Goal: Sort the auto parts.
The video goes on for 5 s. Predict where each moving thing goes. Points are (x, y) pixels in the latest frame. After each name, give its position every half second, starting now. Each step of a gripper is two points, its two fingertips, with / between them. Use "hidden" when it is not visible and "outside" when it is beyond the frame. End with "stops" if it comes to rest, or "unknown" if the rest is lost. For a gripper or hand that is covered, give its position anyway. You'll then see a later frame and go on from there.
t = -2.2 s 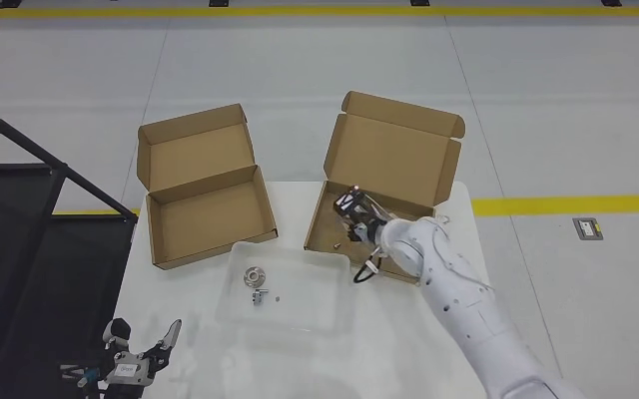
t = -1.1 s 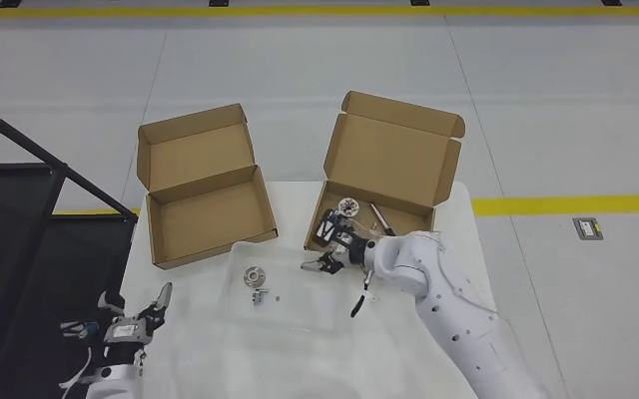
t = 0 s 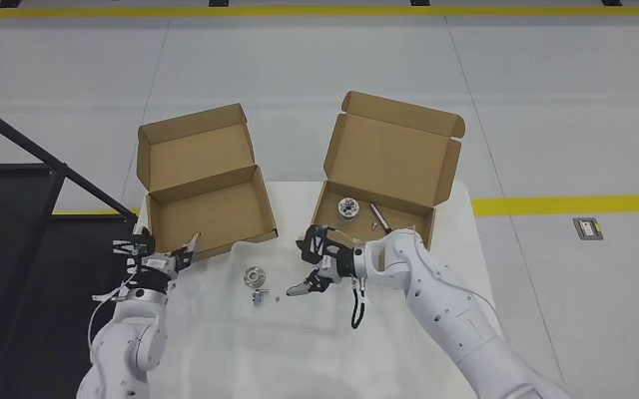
robot's left gripper: (141, 231)/(203, 235) (128, 251)/(191, 259) (145, 243)/(206, 276) (173, 232)/(216, 285) (186, 231)/(223, 289) (241, 234)/(246, 298) (250, 231)/(247, 294) (260, 250)/(250, 312) (258, 253)/(241, 310) (256, 268)/(245, 297) (260, 257)/(245, 298)
robot's right gripper: (289, 297)/(300, 243) (289, 296)/(299, 239) (281, 329)/(279, 259) (300, 363)/(287, 283) (294, 364)/(280, 282) (318, 368)/(305, 287) (327, 374)/(314, 293) stops

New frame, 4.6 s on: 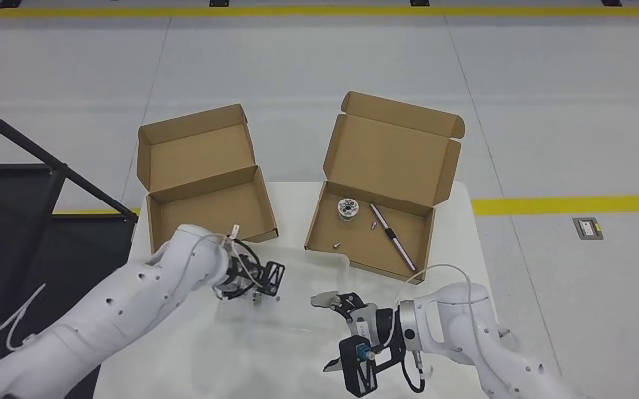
round metal flange: (255, 276) (255, 276) (255, 276) (255, 276) (256, 272) (259, 259) (244, 239) (218, 229) (212, 227) (218, 229) (220, 231)
robot's left gripper: (256, 264)/(242, 300) (260, 259)/(246, 294) (260, 261)/(249, 289) (260, 267)/(252, 287) (260, 266)/(256, 274) (270, 256)/(267, 265) (239, 227)/(238, 238) (220, 222)/(221, 232) (208, 213)/(210, 222) (219, 220)/(222, 227) (219, 220)/(222, 227)

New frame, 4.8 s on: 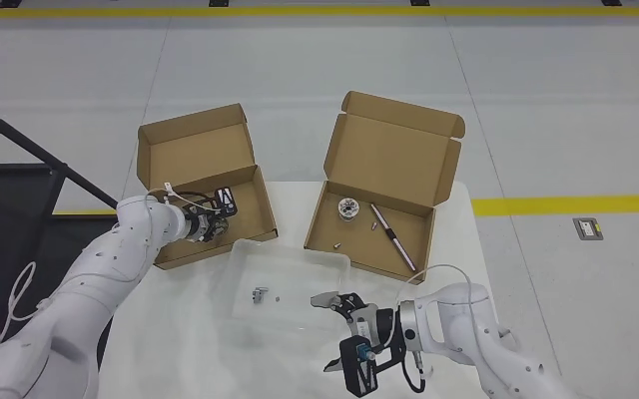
robot's left gripper: (219, 220)/(222, 227) (216, 212)/(224, 235) (207, 195)/(226, 242) (196, 172)/(217, 228) (251, 230)/(245, 298) (255, 246)/(240, 310) (258, 260)/(240, 318) (265, 268)/(247, 316) (267, 281)/(258, 306) (266, 278)/(260, 295) (265, 257)/(262, 270)

